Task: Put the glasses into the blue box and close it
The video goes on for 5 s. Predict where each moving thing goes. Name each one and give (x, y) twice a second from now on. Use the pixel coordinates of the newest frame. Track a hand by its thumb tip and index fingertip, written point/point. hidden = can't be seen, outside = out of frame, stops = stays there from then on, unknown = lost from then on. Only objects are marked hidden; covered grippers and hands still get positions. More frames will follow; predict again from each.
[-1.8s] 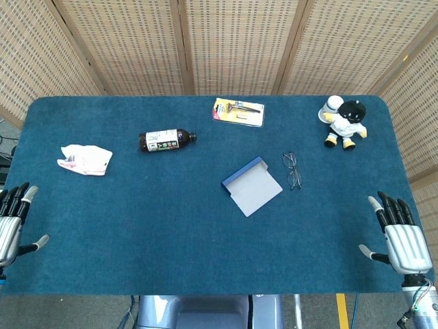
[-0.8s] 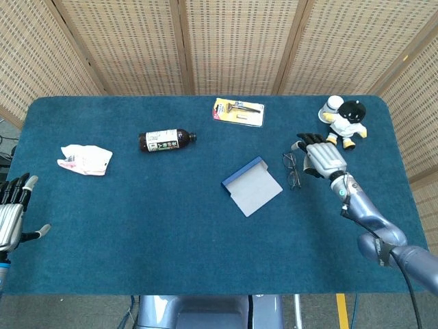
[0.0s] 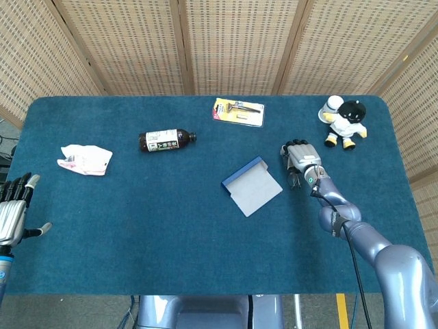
left robot hand: (51, 224)/(38, 175) (51, 224)/(38, 175) (54, 228)/(45, 179) (57, 228)/(50, 180) stops
right robot hand: (289, 169)/(282, 154) (292, 171)/(284, 155) (308, 175)/(302, 162) (315, 175)/(308, 152) (303, 185)/(294, 161) (297, 185)/(289, 167) (296, 184)/(289, 169) (298, 182)/(292, 169) (298, 183)/(293, 171) (297, 183)/(291, 172) (294, 182)/(289, 171)

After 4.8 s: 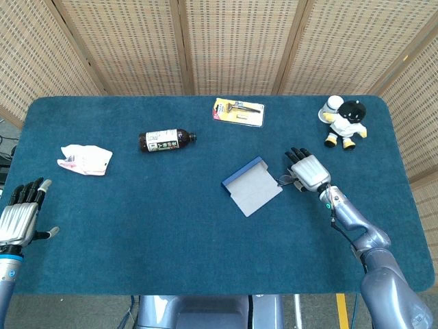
thin-framed glasses: (293, 178) (290, 178) (290, 177) (271, 178) (257, 183) (264, 184) (259, 183) (255, 182) stops
right robot hand: (295, 182)/(290, 172) (292, 181)/(287, 170) (294, 181)/(288, 168) (275, 181)/(267, 171) (255, 186)/(245, 178) (259, 188)/(248, 182) (255, 187)/(243, 180) (248, 184)/(228, 169) (260, 177)/(237, 155) (255, 172)/(241, 154) (255, 173)/(242, 158)

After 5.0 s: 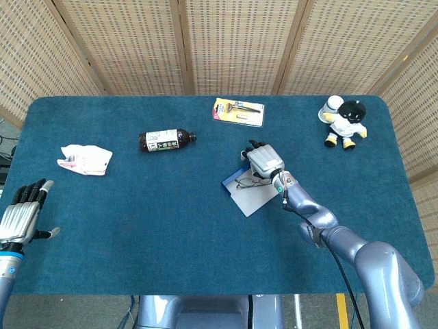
thin-framed glasses: (254, 182) (264, 193) (267, 199) (268, 199) (267, 199) (265, 198) (260, 194) stops
blue glasses box: (252, 186) (259, 197) (262, 201) stops
left robot hand: (60, 229)/(53, 181) (62, 230)/(56, 182) (67, 234)/(64, 186) (68, 236)/(66, 188) (68, 236)/(66, 188) (67, 235)/(64, 187) (67, 235)/(64, 187) (67, 235)/(63, 187) (68, 237)/(65, 189) stops
right robot hand: (255, 173)/(242, 158) (273, 179)/(264, 169) (288, 178)/(277, 160) (296, 202)/(284, 165) (287, 213)/(275, 173) (283, 212)/(269, 173) (283, 205)/(267, 163) (284, 205)/(270, 165) (275, 222)/(270, 192) (268, 226)/(263, 203) (266, 227)/(259, 205)

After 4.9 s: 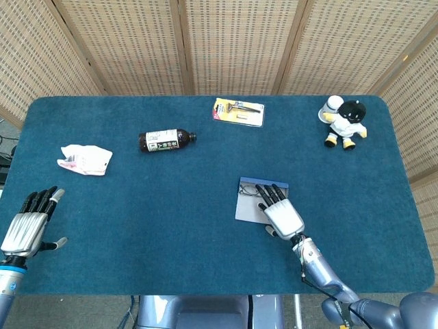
thin-framed glasses: (260, 191) (260, 191) (258, 186) (256, 181) (255, 186) (257, 203) (260, 222) hidden hidden hidden hidden
blue glasses box: (262, 202) (262, 202) (260, 194) (259, 189) (259, 190) (260, 205) (262, 225) (264, 221) stops
right robot hand: (266, 228)/(259, 205) (266, 226)/(259, 206) (264, 217)/(259, 201) (264, 210)/(259, 196) (265, 206)/(261, 195) (267, 212)/(261, 202) (270, 223)/(264, 212) (266, 217)/(259, 205) (265, 215)/(258, 204) (264, 215)/(250, 191) (266, 217)/(246, 182)

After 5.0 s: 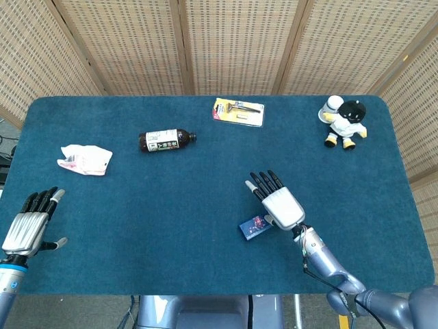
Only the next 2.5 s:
right robot hand: (266, 217)/(246, 182) (288, 236)/(262, 199) (283, 238)/(254, 206) (281, 237)/(253, 203) (293, 232)/(270, 193) (313, 224)/(297, 180)

